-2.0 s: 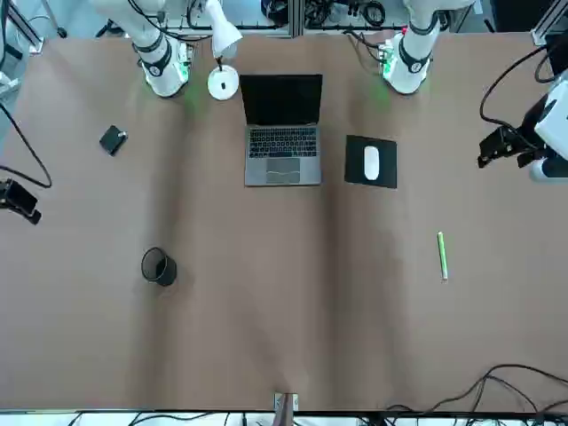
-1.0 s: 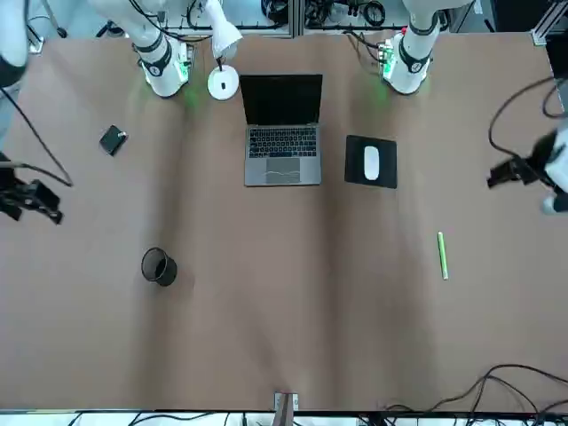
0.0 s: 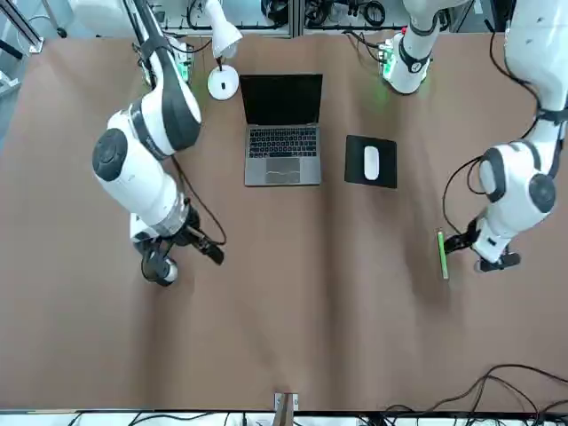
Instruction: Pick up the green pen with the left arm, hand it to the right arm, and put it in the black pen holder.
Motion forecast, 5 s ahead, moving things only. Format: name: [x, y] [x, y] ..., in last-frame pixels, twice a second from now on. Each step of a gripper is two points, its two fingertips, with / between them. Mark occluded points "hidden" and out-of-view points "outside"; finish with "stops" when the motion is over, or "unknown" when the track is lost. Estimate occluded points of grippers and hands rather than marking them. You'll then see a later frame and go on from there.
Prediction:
green pen: [443, 256] [443, 256] [443, 256] [443, 256] [445, 256] [441, 265] [412, 271] [369, 264] [330, 252] [301, 230] [294, 215]
left gripper: [218, 264]/[224, 256] [224, 262]/[232, 254] [230, 260]/[239, 252] [233, 257]/[243, 249] [233, 258]/[243, 249] [232, 260]/[241, 251] [232, 260]/[241, 251] [239, 258]/[249, 250] [254, 259]/[264, 252] [278, 255]/[288, 250] [277, 257]/[288, 253]
right gripper: [442, 243]/[446, 254] [436, 242]/[444, 250] [431, 241]/[442, 247] [432, 240]/[443, 245] [436, 239]/[444, 243] [433, 246]/[440, 251] [407, 247]/[414, 253] [369, 246]/[377, 250] [338, 238]/[345, 244] [313, 217]/[319, 224] [305, 203]/[311, 209]

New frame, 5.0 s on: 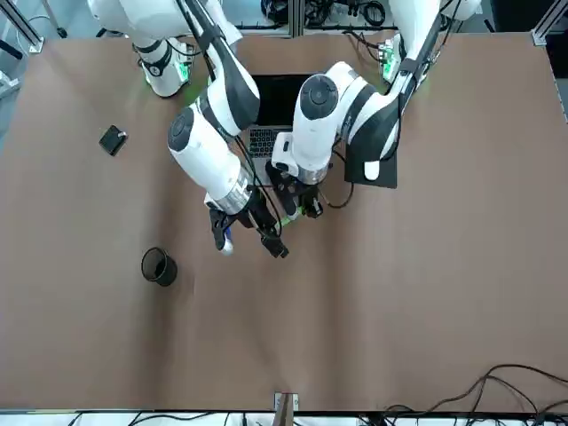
green pen: [294, 215] [292, 209] [291, 208] [291, 207] [291, 206] [292, 203] [292, 202] [266, 216] [241, 229] [215, 242] [191, 258]
left gripper: [277, 257]/[288, 253] [275, 257]/[285, 253] [264, 265]/[275, 260] [264, 251]/[273, 244] [271, 240]/[280, 232] [278, 231]/[288, 223] [276, 225]/[286, 219] [255, 238]/[263, 232] [233, 251]/[240, 245] [212, 264]/[217, 258] [189, 278]/[195, 271]
right gripper: [305, 203]/[311, 209] [304, 197]/[310, 203] [303, 194]/[309, 201] [303, 194]/[309, 200] [303, 193]/[309, 199] [303, 191]/[309, 197] [302, 190]/[309, 197] [319, 192]/[328, 199] [337, 193]/[347, 201] [354, 195]/[367, 203] [404, 182]/[412, 191]

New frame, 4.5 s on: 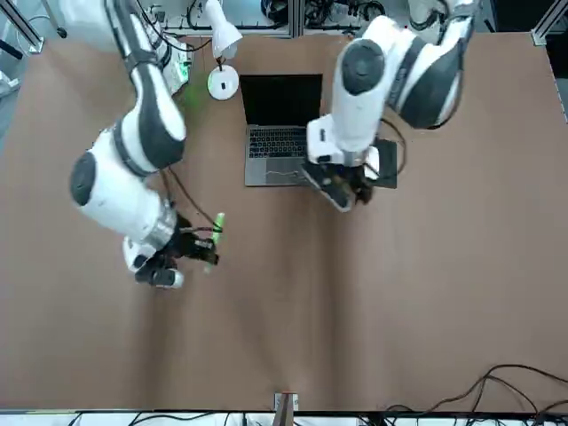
green pen: [215, 242] [191, 258] [168, 274] [154, 280] [154, 273] [157, 272] [159, 267] stops
left gripper: [212, 264]/[217, 258] [189, 278]/[195, 271] [166, 293]/[173, 284] [152, 297]/[159, 288] [151, 286]/[156, 279] [154, 286]/[160, 280] [154, 296]/[166, 276] [130, 294]/[148, 267] [101, 259]/[125, 238] [83, 215]/[87, 207] [68, 206]/[73, 198]
right gripper: [354, 195]/[367, 203] [404, 182]/[412, 191] [454, 169]/[458, 178] [489, 159]/[491, 168] [503, 154]/[506, 163] [506, 154]/[509, 162] [509, 158]/[511, 167] [498, 162]/[500, 170] stops

